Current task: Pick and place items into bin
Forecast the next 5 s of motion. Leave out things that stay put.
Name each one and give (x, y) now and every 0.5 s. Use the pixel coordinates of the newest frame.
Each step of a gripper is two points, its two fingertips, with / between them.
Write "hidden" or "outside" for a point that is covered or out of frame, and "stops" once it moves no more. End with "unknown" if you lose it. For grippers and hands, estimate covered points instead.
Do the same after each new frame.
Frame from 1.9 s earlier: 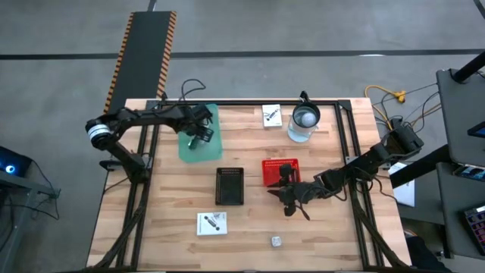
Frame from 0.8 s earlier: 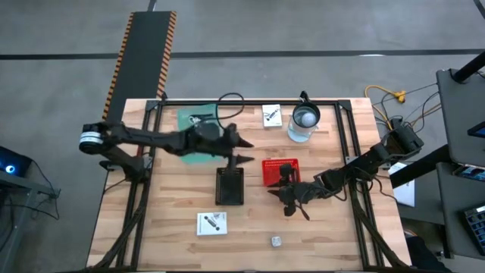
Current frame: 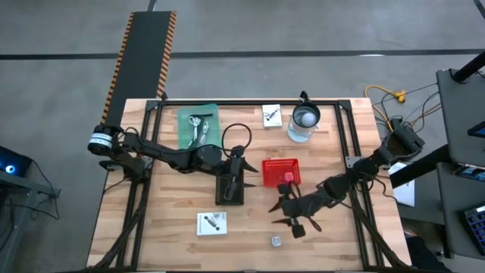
robot's right gripper: (272, 223)/(269, 214) (275, 247)/(269, 230) (278, 257)/(272, 239) (278, 252)/(272, 234) (279, 250)/(274, 233) (280, 246)/(276, 229) (279, 245)/(275, 229) (279, 240)/(277, 232) (280, 239)/(278, 231) (286, 225)/(285, 217) (288, 205)/(288, 196)

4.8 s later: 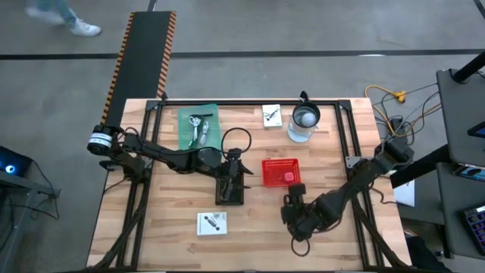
robot's left gripper: (253, 175)/(251, 187) (253, 175)/(251, 187) (253, 175)/(250, 187) (253, 175)/(250, 187) (253, 175)/(250, 187) (253, 175)/(251, 187) (255, 148)/(256, 159) (251, 118)/(254, 128) (259, 110)/(263, 118) (260, 103)/(267, 108) (256, 109)/(264, 111)
robot's right gripper: (288, 213)/(287, 205) (284, 193)/(284, 185) (275, 177)/(276, 169) (273, 171)/(276, 165) (271, 174)/(276, 166) (270, 171)/(274, 163) (276, 179)/(276, 172) (281, 180)/(281, 173) stops

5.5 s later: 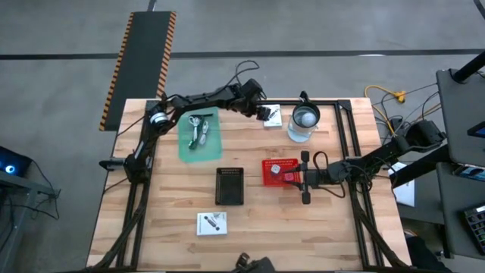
robot's left gripper: (257, 113)/(265, 116) (244, 142)/(250, 149) (229, 191)/(230, 203) (208, 201)/(209, 213) (213, 204)/(213, 216) (217, 205)/(217, 216) (215, 206)/(216, 217) (218, 208)/(218, 216) (216, 214)/(216, 214) stops

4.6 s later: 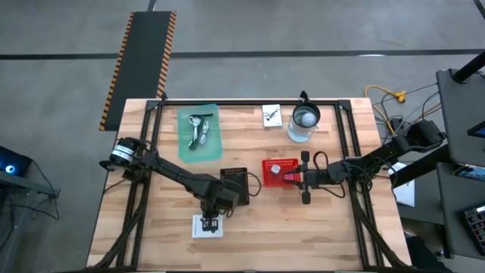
large white box: (208, 226) (209, 226) (227, 219) (233, 206) (239, 192) (239, 186) (235, 185) (231, 185) stops
robot's left gripper: (212, 216)/(212, 216) (214, 216)/(214, 216) (231, 209)/(231, 209) (244, 197)/(244, 197) (246, 177)/(246, 177) (240, 172)/(240, 172) (235, 175)/(235, 175) (231, 175)/(231, 175) stops

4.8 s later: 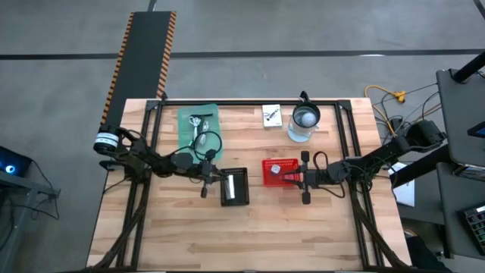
large white box: (230, 187) (234, 188) (238, 189) stops
robot's left gripper: (230, 178)/(230, 178) (229, 179)/(229, 179) (230, 175)/(229, 180) (230, 174)/(229, 180) (228, 170)/(227, 173) (213, 162)/(213, 162) (202, 159)/(202, 159) (199, 157)/(199, 157) (202, 157)/(202, 157) stops
robot's right gripper: (281, 179)/(281, 175) (281, 179)/(281, 175) (281, 179)/(281, 175) (281, 179)/(281, 175) (281, 178)/(281, 175) (281, 179)/(281, 175) (281, 178)/(281, 175) (281, 179)/(281, 174) (270, 161)/(273, 151) (268, 125)/(274, 118) (257, 112)/(264, 106)

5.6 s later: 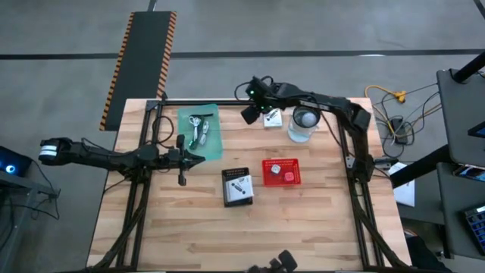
small white box: (272, 115) (272, 115) (272, 115) (272, 115) (272, 115) (272, 115) (271, 117) (273, 118) (275, 118) (268, 123) (263, 129)
robot's right gripper: (252, 112)/(259, 108) (260, 114)/(267, 111) (259, 114)/(266, 110) (259, 121)/(266, 117) (262, 118)/(269, 115) (260, 118)/(267, 115) (258, 122)/(264, 120) (264, 123)/(266, 122) (267, 124)/(267, 124) (262, 127)/(262, 127) (256, 140)/(256, 140)

